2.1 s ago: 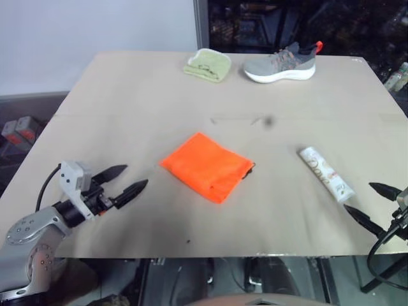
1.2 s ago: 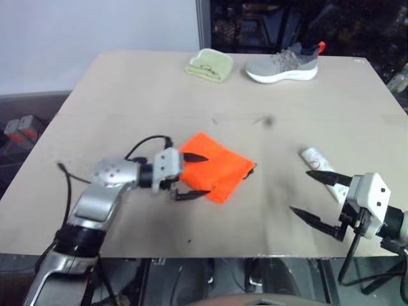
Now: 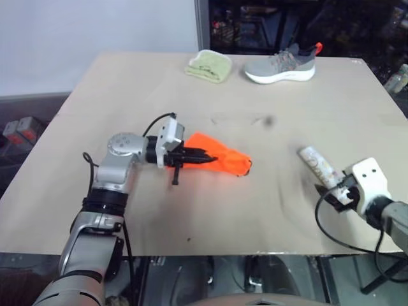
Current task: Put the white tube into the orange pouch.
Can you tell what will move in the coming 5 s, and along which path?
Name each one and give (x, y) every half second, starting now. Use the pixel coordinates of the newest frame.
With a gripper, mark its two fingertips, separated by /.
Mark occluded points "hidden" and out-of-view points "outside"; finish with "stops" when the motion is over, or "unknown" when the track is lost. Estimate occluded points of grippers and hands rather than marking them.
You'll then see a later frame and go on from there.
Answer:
orange drawstring pouch: (207, 157) (208, 156) (206, 156) (201, 162) (199, 166) (198, 167) (190, 168) (181, 167) (178, 165) (177, 166) (177, 169)
white tube: (326, 174) (314, 170) (261, 174) (250, 176) (242, 174) (231, 172) (211, 167) (199, 164) (196, 163) (201, 167) (204, 171)
left gripper: (215, 157)/(217, 159) (218, 153)/(220, 155) (216, 151)/(218, 153) (216, 165)/(218, 167) (215, 174)/(218, 176) (215, 172)/(217, 175) (214, 176)/(216, 179) (211, 177)/(212, 179) (208, 174)/(209, 176) (201, 178)/(201, 181) (196, 186)/(196, 188)
right gripper: (315, 185)/(339, 169) (309, 181)/(323, 171) (264, 187)/(273, 173) (254, 187)/(261, 173) (246, 184)/(251, 169) (236, 181)/(240, 166) (217, 173)/(221, 160) (206, 170)/(209, 156) (207, 167)/(212, 151) (220, 167)/(227, 143) (223, 165)/(232, 141)

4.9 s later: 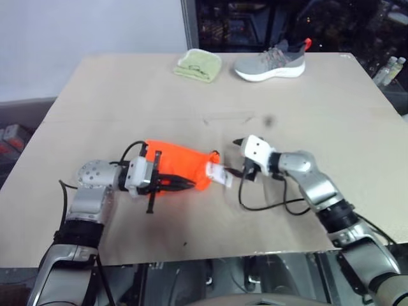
orange drawstring pouch: (176, 168) (182, 174) (185, 175) (186, 175) (187, 172) (215, 136) (252, 103) (254, 90) (273, 85) (274, 100) (257, 120)
white tube: (202, 170) (211, 174) (214, 177) (215, 181) (217, 178) (228, 125) (260, 105) (257, 92) (275, 86) (275, 103) (257, 124)
left gripper: (196, 183)/(195, 185) (199, 196)/(199, 199) (203, 200)/(202, 202) (208, 195)/(207, 198) (215, 184)/(214, 187) (214, 136)/(215, 139) (211, 113)/(212, 115) (212, 115)/(214, 117) (220, 93)/(222, 96) (247, 60)/(251, 66) (270, 37)/(279, 50)
right gripper: (224, 168)/(233, 142) (216, 152)/(230, 139) (207, 161)/(215, 153) (205, 157)/(208, 154) (218, 139)/(220, 137) (249, 31)/(251, 29) (267, 8)/(269, 6) outside outside outside (285, 18)/(287, 16)

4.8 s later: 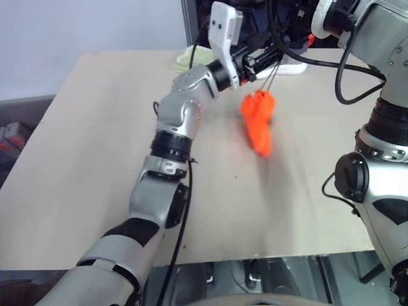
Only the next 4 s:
orange drawstring pouch: (259, 120) (252, 119) (245, 119) (244, 119) (244, 119) (245, 119) (251, 119) (249, 114) (247, 115)
white tube: (260, 125) (252, 124) (245, 122) (244, 122) (244, 122) (246, 122) (252, 122) (249, 117) (247, 117)
left gripper: (278, 35)/(286, 48) (258, 39)/(270, 52) (238, 43)/(255, 55) (245, 29)/(257, 39) (260, 26)/(267, 33) (260, 39)/(263, 43) (240, 79)/(242, 82) (250, 103)/(252, 105) (270, 129)/(271, 131)
right gripper: (289, 22)/(291, 20) (280, 11)/(282, 10) (271, 1)/(273, 0) (268, 2)/(270, 0) (267, 3)/(269, 1) (268, 2)/(270, 1) (277, 2)/(279, 0) (312, 27)/(314, 26) (356, 82)/(358, 79)

